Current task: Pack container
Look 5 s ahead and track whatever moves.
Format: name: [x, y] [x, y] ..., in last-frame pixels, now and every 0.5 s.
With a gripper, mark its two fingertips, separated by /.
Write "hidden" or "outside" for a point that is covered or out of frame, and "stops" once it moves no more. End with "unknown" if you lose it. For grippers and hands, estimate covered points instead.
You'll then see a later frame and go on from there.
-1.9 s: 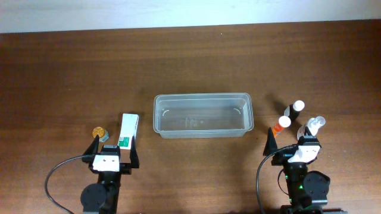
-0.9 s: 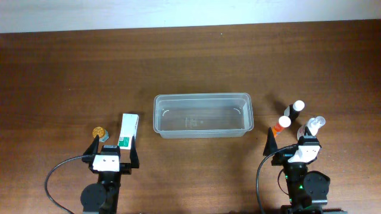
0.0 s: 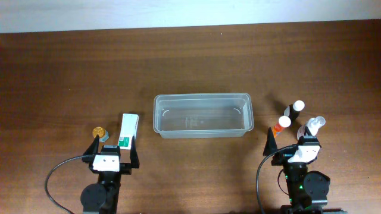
orange tube with white cap: [279, 127] [279, 127] hidden [279, 127] [279, 127] [279, 127] [279, 130] [270, 102] [252, 100] [243, 106] [240, 108]
robot's left gripper: [100, 136]/[132, 137] [97, 134]/[131, 136] [102, 126]/[135, 128] [116, 127]/[145, 129] stops
robot's right gripper: [271, 129]/[301, 129] [273, 127]/[303, 128] [273, 121]/[304, 125] [263, 122]/[291, 126] [264, 124]/[285, 128] [275, 126]/[286, 128] [278, 127]/[283, 128] [270, 101]/[275, 101] [249, 101]/[252, 100] [239, 103]/[243, 102] [237, 105]/[245, 105]

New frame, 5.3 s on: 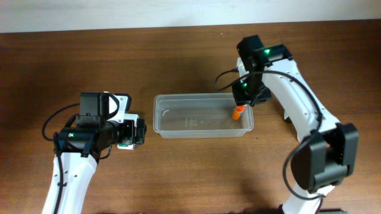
dark bottle with white cap: [293, 111] [293, 111] [293, 111] [293, 111] [293, 111] [291, 110] [290, 110] [273, 111] [255, 111] stops
robot's right gripper: [237, 103]/[248, 102] [276, 74]/[298, 76] [290, 93]/[311, 99] [285, 100]/[304, 106] [288, 102]/[298, 105] [288, 104]/[295, 106] [291, 98]/[298, 100] [274, 101]/[282, 101] [265, 104]/[273, 103] [271, 93]/[285, 93] [258, 106]/[270, 106]

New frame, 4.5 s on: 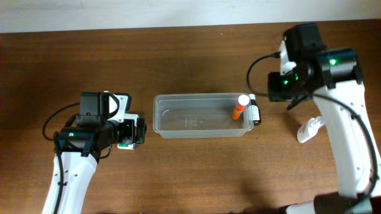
clear plastic container: [203, 115] [203, 115] [201, 116] [196, 116] [192, 117] stops
orange tube with white cap: [240, 108] [240, 108] [239, 108] [234, 108] [229, 108] stops
dark bottle with white cap: [255, 111] [255, 111] [254, 111] [253, 112] [252, 112] [252, 112] [252, 112] [253, 112] [255, 111] [257, 110] [260, 104]
robot's right gripper: [271, 93]/[285, 93] [258, 106]/[270, 106] [250, 117]/[262, 117] [244, 116]/[255, 116] [239, 115]/[250, 115] [242, 112]/[255, 112] [247, 110]/[261, 111] [247, 115]/[261, 115] [248, 117]/[263, 117] [250, 118]/[261, 118] [252, 120]/[261, 121]

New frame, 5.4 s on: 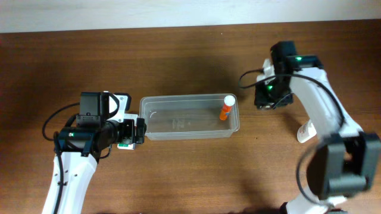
orange tube with white cap: [227, 108] [227, 108] hidden hidden [230, 118] stops
dark bottle with white cap: [263, 97] hidden hidden [209, 126] [205, 127] stops
white bottle with clear cap: [310, 130] [310, 130] [310, 130] [310, 130] [310, 130] [310, 130] [310, 130] [310, 130] [310, 130] [304, 126] [281, 122]
robot's right gripper: [257, 102]/[267, 103] [229, 116]/[239, 110] [215, 132]/[223, 124] [213, 135]/[223, 124] [211, 121]/[223, 109] [264, 86]/[291, 87] [303, 104]/[331, 117] [301, 117]/[324, 131] [306, 119]/[317, 126] [307, 124]/[312, 127] [284, 114]/[290, 115]

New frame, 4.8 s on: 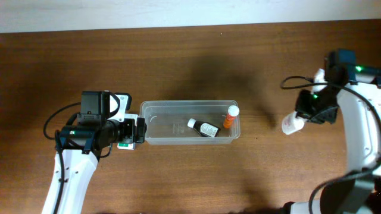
orange tube with white cap: [230, 117] [230, 117] hidden hidden hidden [230, 107] stops
white bottle with clear cap: [295, 121] [252, 123] [235, 121] [233, 123] [231, 125] stops
robot's left gripper: [116, 126]/[146, 128] [116, 126]/[146, 128] [116, 126]/[146, 128] [116, 126]/[146, 128] [116, 126]/[146, 128] [115, 127]/[144, 128] [84, 130]/[112, 121] [82, 135]/[108, 125] [89, 140]/[111, 130] [96, 140]/[106, 136] [118, 105]/[131, 105]
robot's right gripper: [295, 116]/[301, 118] [253, 123]/[259, 122] [232, 119]/[238, 117] [226, 121]/[232, 120] [224, 126]/[237, 123] [262, 100]/[293, 103] [285, 110]/[317, 117] stops

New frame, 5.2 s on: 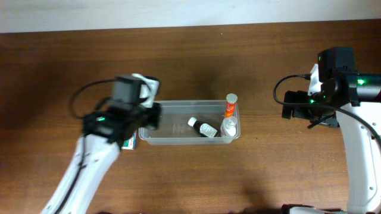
orange tube with white cap: [230, 107] [226, 108] [221, 109] [211, 116] [207, 118] stops
white and green box: [128, 131] [128, 131] [128, 131] [128, 131] [128, 131] [128, 131] [128, 131] [127, 132] [132, 129] [152, 120] [167, 112]
robot's left gripper: [151, 108]/[162, 111] [182, 127]/[192, 130] [184, 125]/[202, 131] [122, 109]/[152, 108] [116, 124]/[144, 120] [118, 118]/[146, 115] [104, 122]/[132, 116] [111, 136]/[137, 131] [120, 138]/[133, 136] [119, 113]/[131, 112] [166, 116]/[174, 124]

